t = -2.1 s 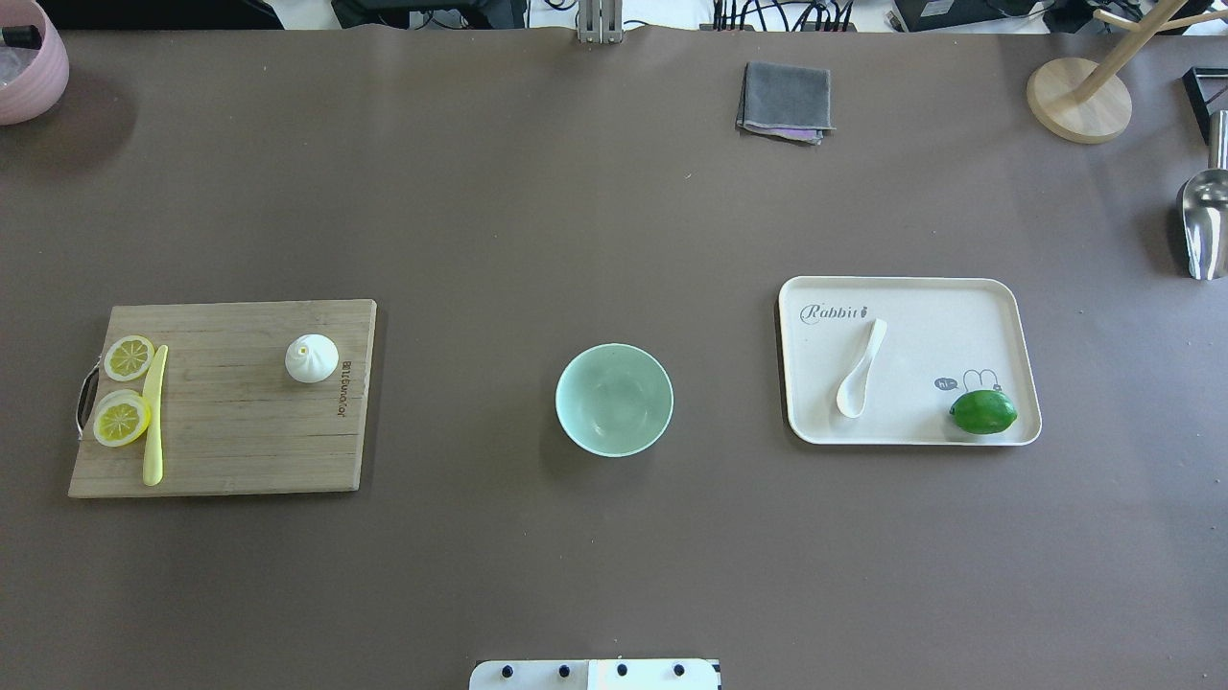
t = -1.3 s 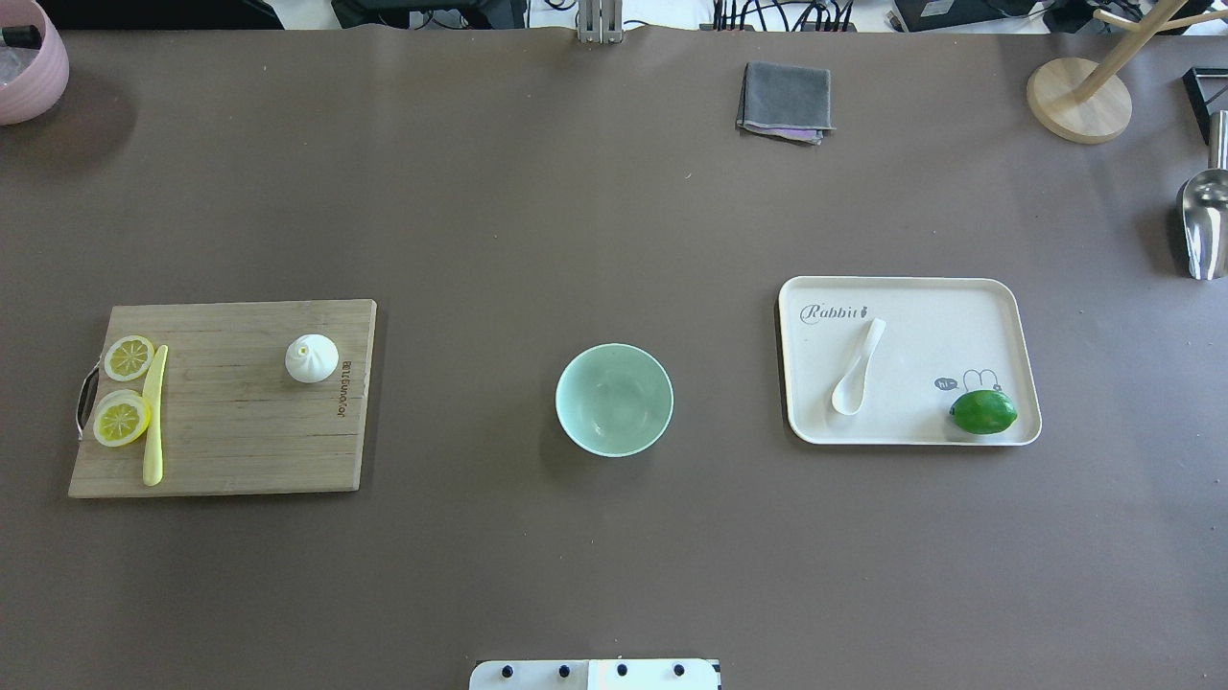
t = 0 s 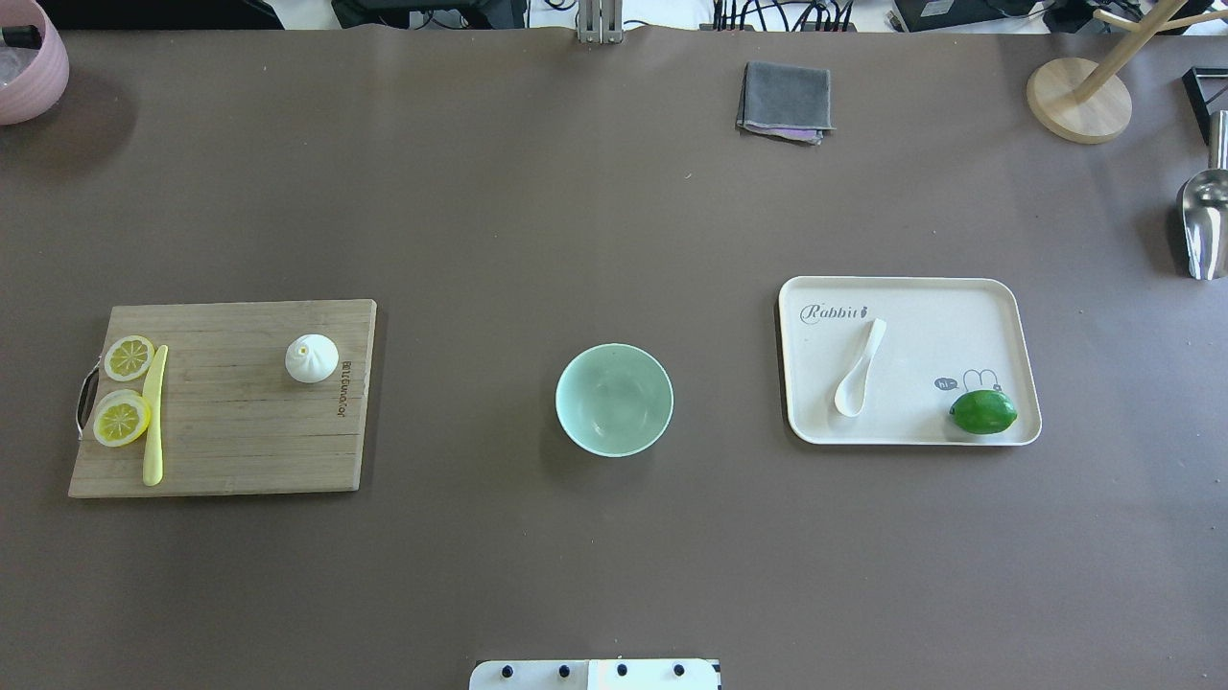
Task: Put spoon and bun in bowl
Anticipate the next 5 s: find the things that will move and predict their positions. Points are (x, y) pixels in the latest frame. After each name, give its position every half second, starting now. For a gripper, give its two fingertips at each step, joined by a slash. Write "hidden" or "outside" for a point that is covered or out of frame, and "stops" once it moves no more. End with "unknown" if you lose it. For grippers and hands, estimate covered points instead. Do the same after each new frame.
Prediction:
robot's left gripper: outside outside outside outside outside/(43, 164) (31, 163)/(98, 176) (81, 177)/(145, 193) (112, 189)/(173, 207) stops
robot's right gripper: outside outside outside outside (1051, 241)/(1124, 246) (902, 282)/(976, 295) (854, 329)/(926, 347) (848, 349)/(918, 365) (843, 359)/(910, 372) (856, 363)/(897, 371) (868, 337)/(873, 338)

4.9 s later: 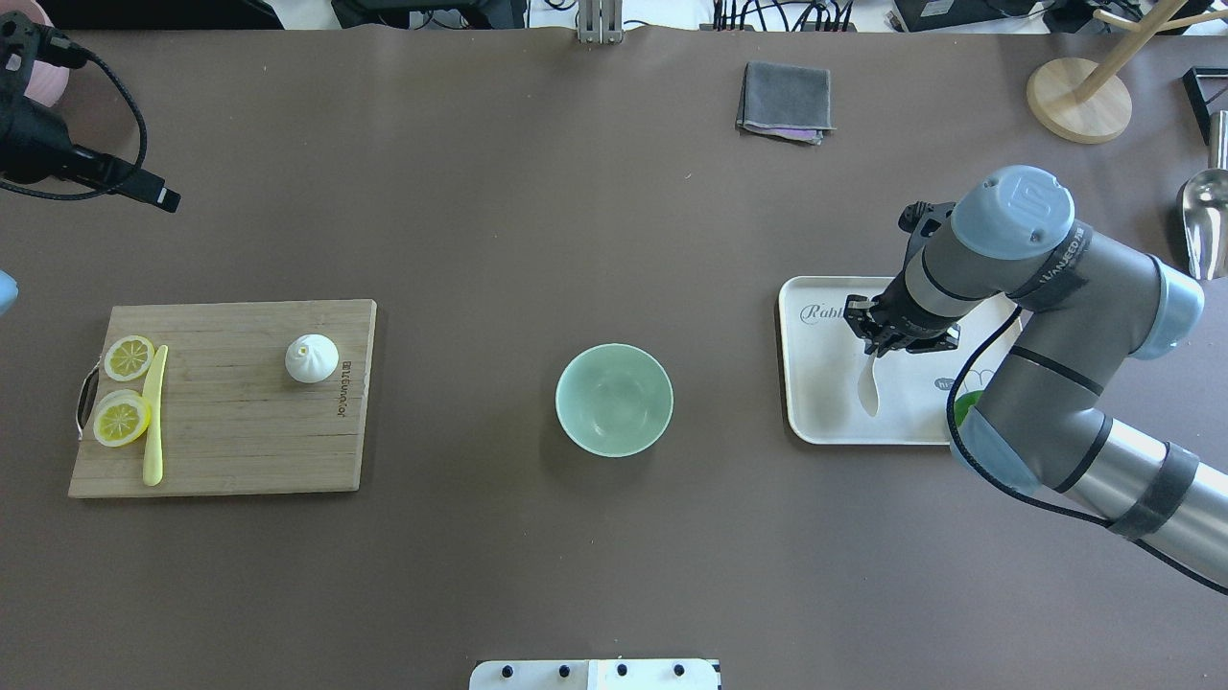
white ceramic spoon: (871, 376) (819, 360) (766, 345) (729, 339) (706, 346) (675, 355) (637, 368) (599, 381) stops
white steamed bun: (311, 358) (311, 358) (311, 358) (315, 357) (339, 350) (368, 337) (402, 317) (435, 297) (477, 308) (519, 318) (600, 357)
robot's left gripper: (116, 185)/(177, 204) (165, 220)/(224, 236) (264, 300)/(320, 317) (276, 341)/(328, 358) (313, 356)/(331, 360) (384, 323)/(394, 325) (426, 298)/(433, 298) (423, 296)/(430, 297) (427, 297)/(434, 297) (505, 313)/(512, 312) (606, 371)/(613, 370)
robot's right gripper: (870, 346)/(875, 347) (845, 309)/(850, 311) (775, 297)/(780, 299) (721, 301)/(727, 303) (702, 305)/(707, 308) (684, 324)/(690, 326) (632, 363)/(638, 364) (604, 344)/(610, 345) (614, 332)/(654, 343) (730, 277)/(802, 293) (860, 262)/(932, 260)

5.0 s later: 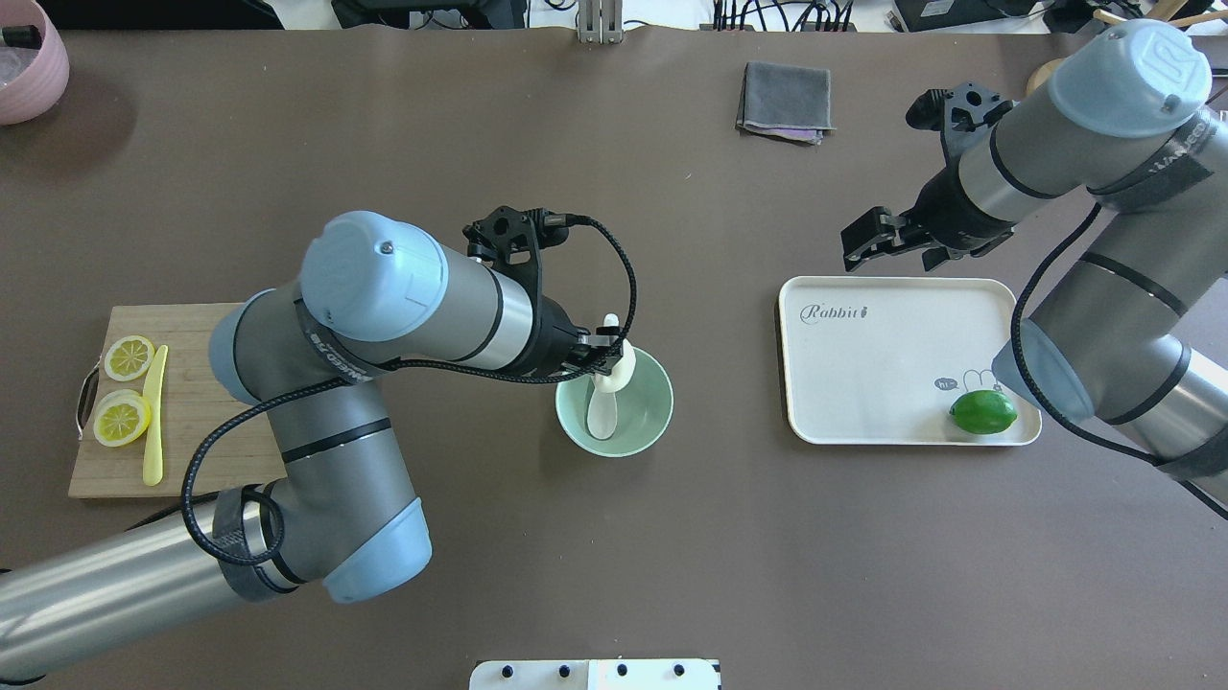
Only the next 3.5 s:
white steamed bun: (612, 364) (598, 420) (597, 408) stops
robot's left gripper: (608, 374)/(615, 373) (580, 384)/(634, 381) (430, 275)/(501, 288) (88, 144)/(165, 168) outside outside outside outside
robot's right gripper: (864, 261)/(937, 259) (896, 234)/(969, 229) (984, 207)/(1063, 206) (1083, 223)/(1168, 217) outside outside outside outside

